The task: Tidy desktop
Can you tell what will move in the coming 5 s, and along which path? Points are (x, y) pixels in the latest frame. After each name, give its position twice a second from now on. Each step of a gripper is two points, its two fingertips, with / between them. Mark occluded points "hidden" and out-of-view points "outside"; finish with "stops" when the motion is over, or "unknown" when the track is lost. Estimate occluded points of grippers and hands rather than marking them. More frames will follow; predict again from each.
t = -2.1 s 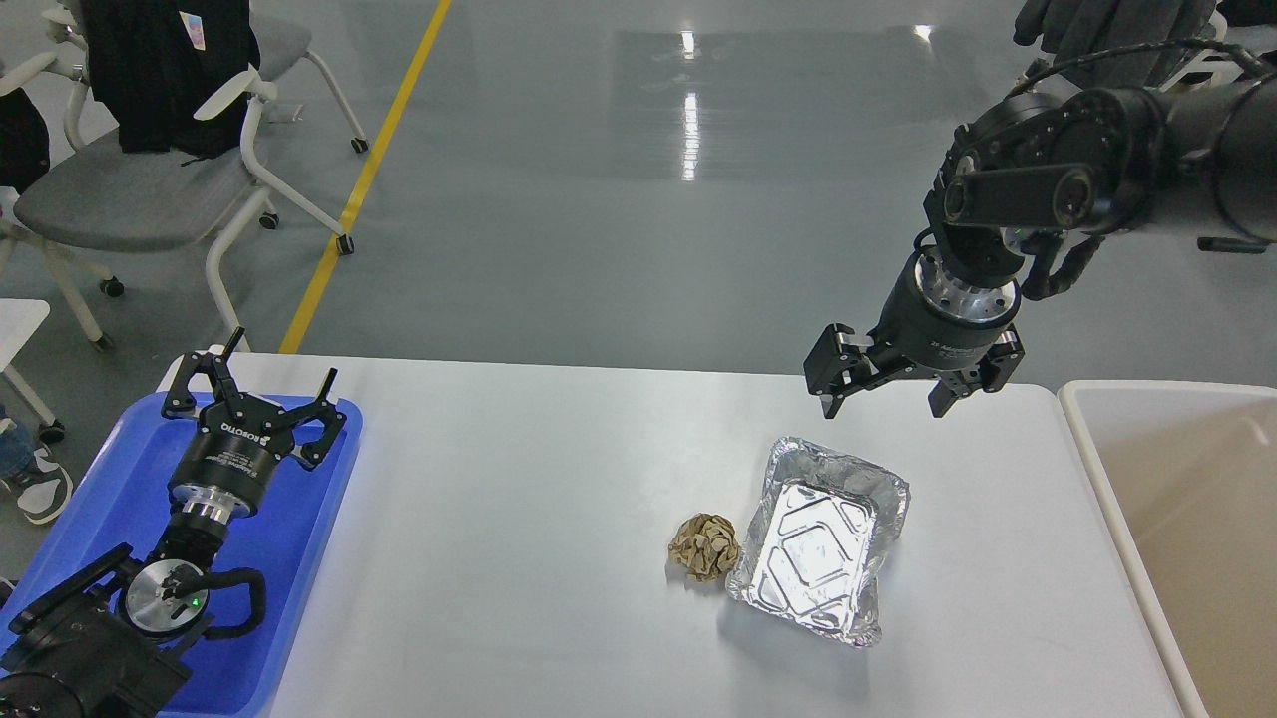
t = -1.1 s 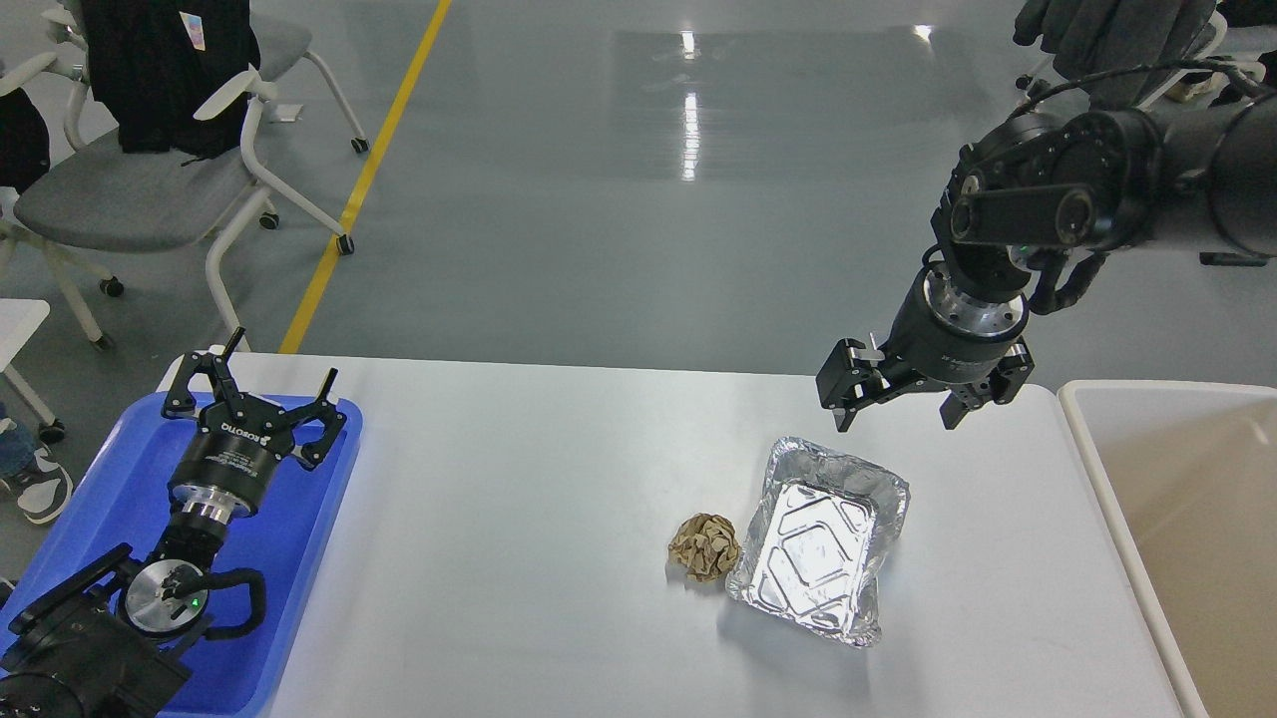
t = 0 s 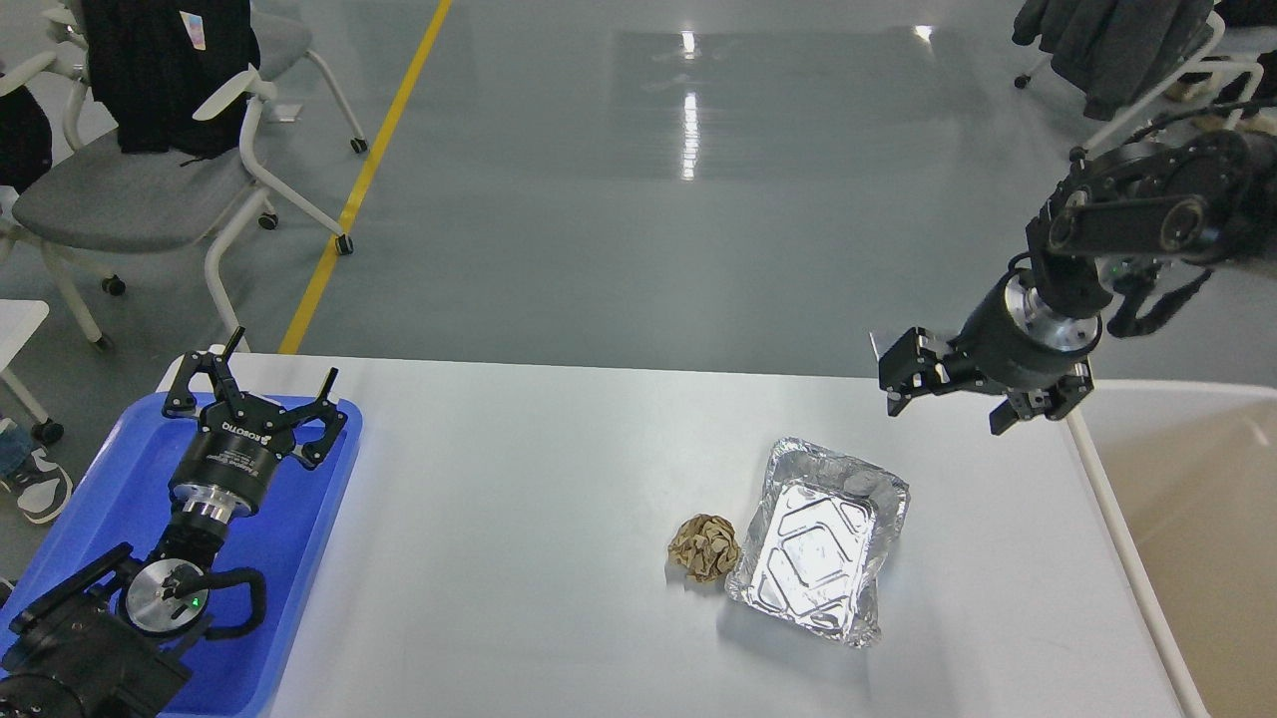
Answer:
aluminum foil tray: (820, 541) (820, 541) (820, 541) (824, 545) (848, 575) (860, 549) (893, 476) (910, 420) (894, 383) (912, 311) (1148, 305)
robot's right gripper: (885, 394)/(974, 415) (867, 474)/(947, 493) (856, 528)/(931, 548) (860, 546)/(908, 557) (882, 559)/(882, 559) (890, 521)/(890, 521) (926, 450)/(926, 450) (939, 378)/(939, 378) (908, 349)/(908, 349) (931, 289)/(931, 289) (1179, 317)/(1179, 317)

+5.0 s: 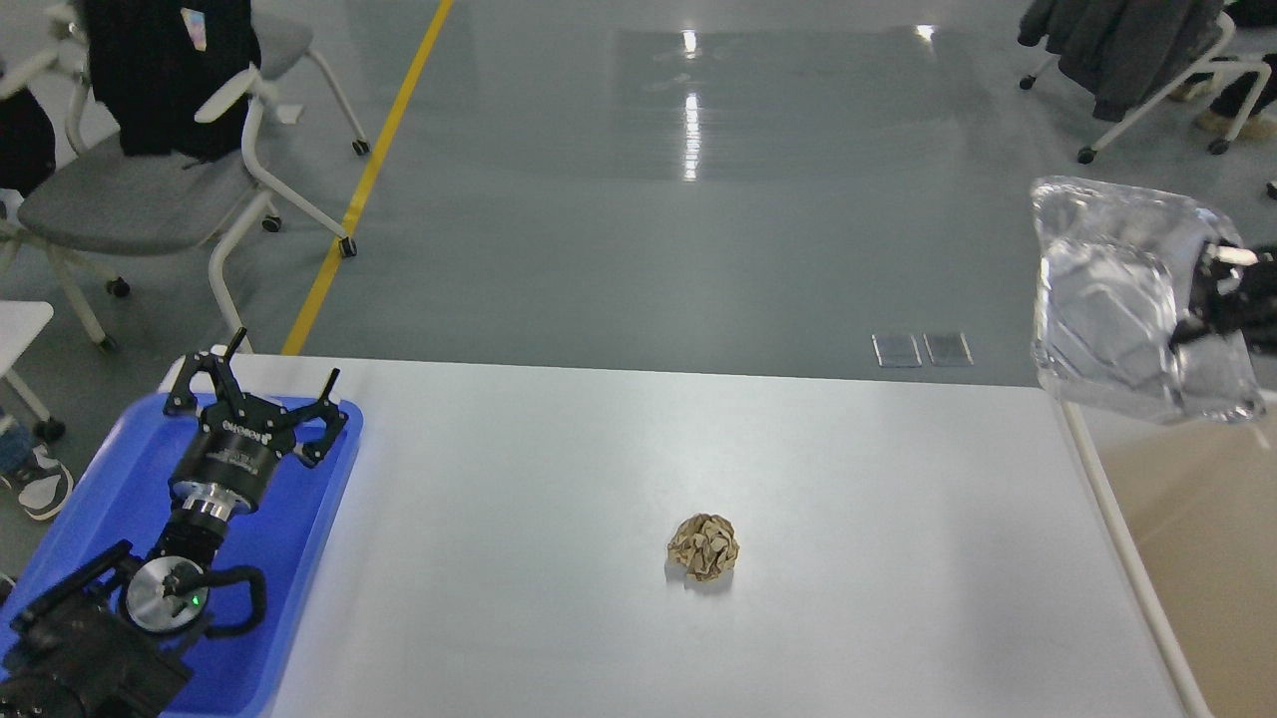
aluminum foil tray: (1139, 299) (1275, 428) (1275, 513) (1257, 539) (1267, 572) hidden hidden hidden hidden hidden hidden
robot's right gripper: (1168, 311)/(1168, 311) outside outside outside outside outside outside (1178, 228)/(1241, 291) (947, 230)/(1033, 252) (808, 311)/(900, 312) (777, 394)/(870, 398)

